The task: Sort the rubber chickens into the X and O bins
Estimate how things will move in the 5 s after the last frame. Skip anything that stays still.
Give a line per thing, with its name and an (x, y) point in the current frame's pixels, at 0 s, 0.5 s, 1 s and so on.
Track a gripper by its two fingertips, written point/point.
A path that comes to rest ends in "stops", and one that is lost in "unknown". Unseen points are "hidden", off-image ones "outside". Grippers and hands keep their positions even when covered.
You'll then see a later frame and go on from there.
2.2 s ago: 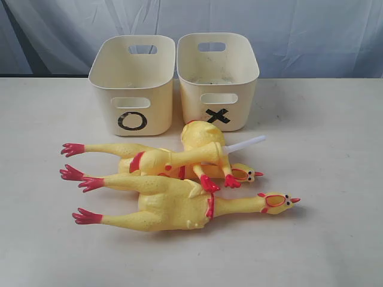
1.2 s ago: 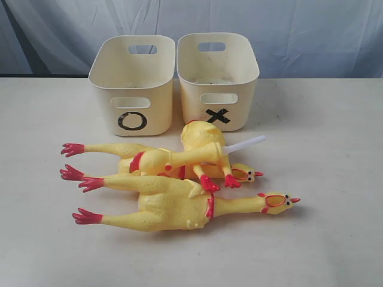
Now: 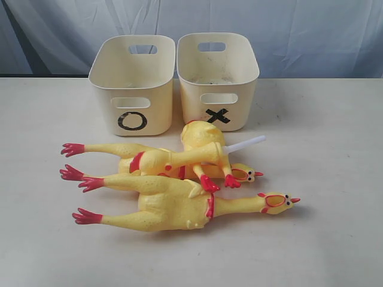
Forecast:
robot's right gripper: outside outside (322, 89)/(322, 89) (274, 132)/(274, 132) (268, 124)/(268, 124) (261, 136)/(261, 136) (226, 151)/(226, 150) (179, 160)/(186, 127) (175, 166)/(177, 135) (183, 176)/(180, 145) (182, 175)/(180, 147)

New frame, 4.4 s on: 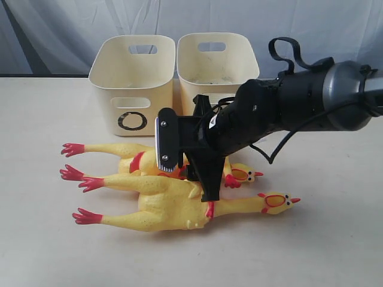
rubber chicken head and neck with white tube: (187, 156) (187, 156) (187, 156) (186, 152) (182, 123) (187, 54) hidden hidden hidden (211, 34) (208, 57)
robot's right gripper: (182, 176)/(180, 145) (182, 174)/(180, 145) (183, 178)/(181, 151) (181, 168)/(180, 156) (176, 140)/(177, 128) (175, 44)/(184, 34) (181, 14)/(192, 9) outside (196, 12)/(205, 7) (207, 33)/(214, 29) (198, 38)/(223, 26)

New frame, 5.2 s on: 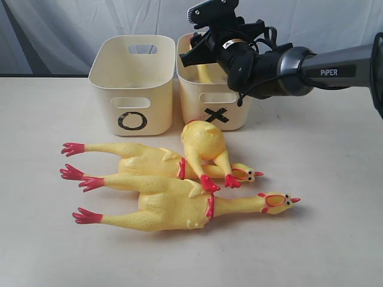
robot's right gripper: (197, 38)/(224, 26) (190, 22)/(217, 9) (170, 14)/(195, 1) (193, 86)/(213, 70) (217, 131)/(241, 121) (212, 160)/(237, 153) (216, 169)/(241, 163) (218, 170)/(240, 165) (217, 181)/(242, 175) (225, 180)/(234, 178) (227, 181)/(235, 179)

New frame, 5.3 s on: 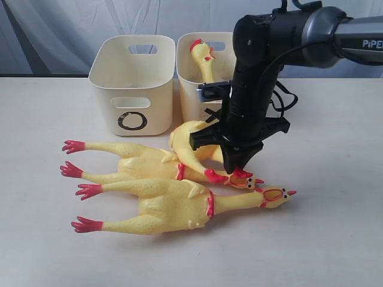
headless rubber chicken body: (200, 146) (195, 127) (180, 90) (187, 41) (198, 27) (204, 26) (206, 27) (206, 31) (205, 58) (205, 74) (205, 74)
robot's right gripper: (227, 171)/(235, 169) (227, 153)/(235, 151) (214, 124)/(223, 122) (206, 74)/(215, 74) (223, 42)/(232, 40) (233, 38)/(240, 35) (240, 48)/(247, 44) (239, 49)/(246, 46) (231, 52)/(254, 42) (237, 28)/(263, 20) outside

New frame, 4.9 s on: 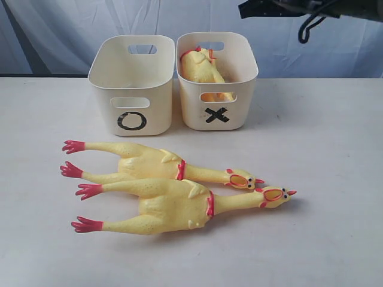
robot's left gripper: outside outside outside outside outside outside outside (51, 78)/(51, 78) (52, 71)/(52, 71) (57, 69)/(57, 69) (40, 16)/(57, 20)

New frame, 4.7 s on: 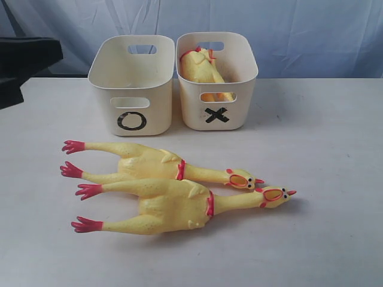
robot's left gripper: (59, 50)/(62, 52) (65, 25)/(84, 31) (134, 103)/(150, 116) (175, 126)/(185, 139) (197, 167)/(202, 183) (211, 192)/(215, 209) (188, 159)/(194, 173) (202, 154)/(206, 164) (241, 165)/(245, 183) (245, 171)/(259, 205) (235, 190)/(244, 224)

